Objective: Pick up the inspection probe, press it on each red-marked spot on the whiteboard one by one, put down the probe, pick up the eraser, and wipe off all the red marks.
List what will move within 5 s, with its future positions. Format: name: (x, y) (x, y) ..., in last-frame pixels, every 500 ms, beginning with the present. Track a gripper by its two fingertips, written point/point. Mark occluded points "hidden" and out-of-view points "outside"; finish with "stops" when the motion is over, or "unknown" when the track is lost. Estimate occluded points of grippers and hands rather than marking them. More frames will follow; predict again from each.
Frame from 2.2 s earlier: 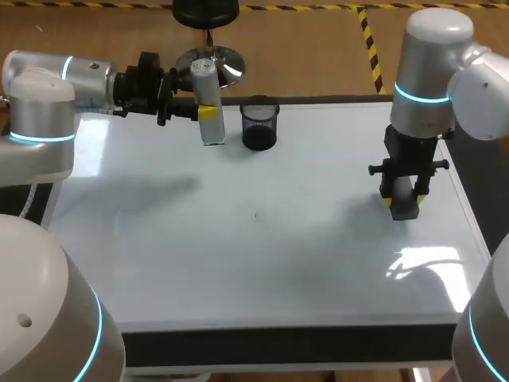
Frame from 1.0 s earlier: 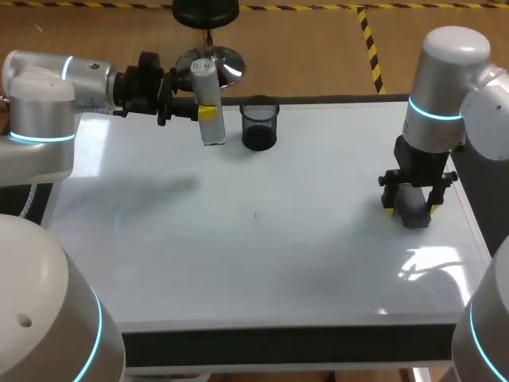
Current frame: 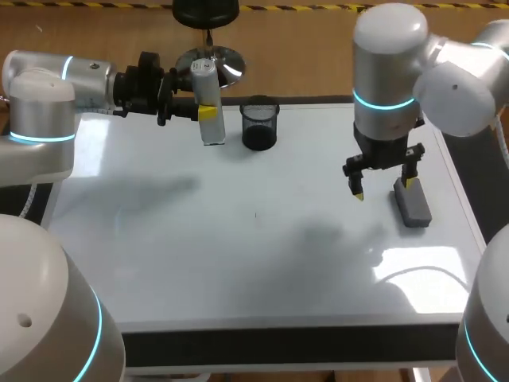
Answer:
silver inspection probe: (208, 102) (208, 102) (208, 102) (211, 103) (214, 105) (217, 107) (234, 105) (247, 98) (261, 90) (263, 82) (265, 73)
robot's left gripper: (219, 91)/(217, 107) (219, 91)/(217, 107) (219, 91)/(217, 107) (219, 91)/(217, 107) (219, 91)/(217, 107) (228, 98)/(225, 114) (245, 95)/(243, 110) (259, 88)/(256, 103) (272, 81)/(270, 95) (275, 74)/(273, 88) (277, 63)/(275, 77)
robot's right gripper: (364, 198)/(403, 187) (352, 196)/(391, 181) (354, 198)/(391, 180) (357, 198)/(395, 181) (358, 198)/(395, 181) (358, 198)/(395, 181) (358, 198)/(395, 181) (358, 198)/(395, 181) (357, 196)/(393, 178) (351, 186)/(385, 164) (349, 185)/(383, 162)

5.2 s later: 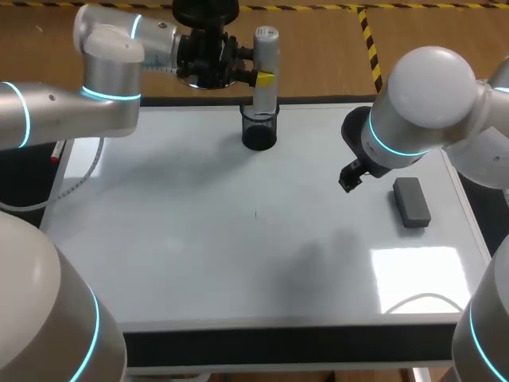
silver inspection probe: (266, 70) (264, 68) (260, 69) (257, 74) (259, 83) (260, 90) (260, 96) (260, 101) (260, 103) (255, 106) (256, 106)
robot's left gripper: (276, 61)/(275, 75) (275, 59)/(274, 73) (271, 60)/(270, 74) (266, 65)/(265, 78) (270, 75)/(269, 87) (268, 80)/(268, 92) (270, 90)/(270, 101) (269, 93)/(269, 105) (268, 94)/(268, 106) (269, 89)/(267, 108) (268, 81)/(265, 101)

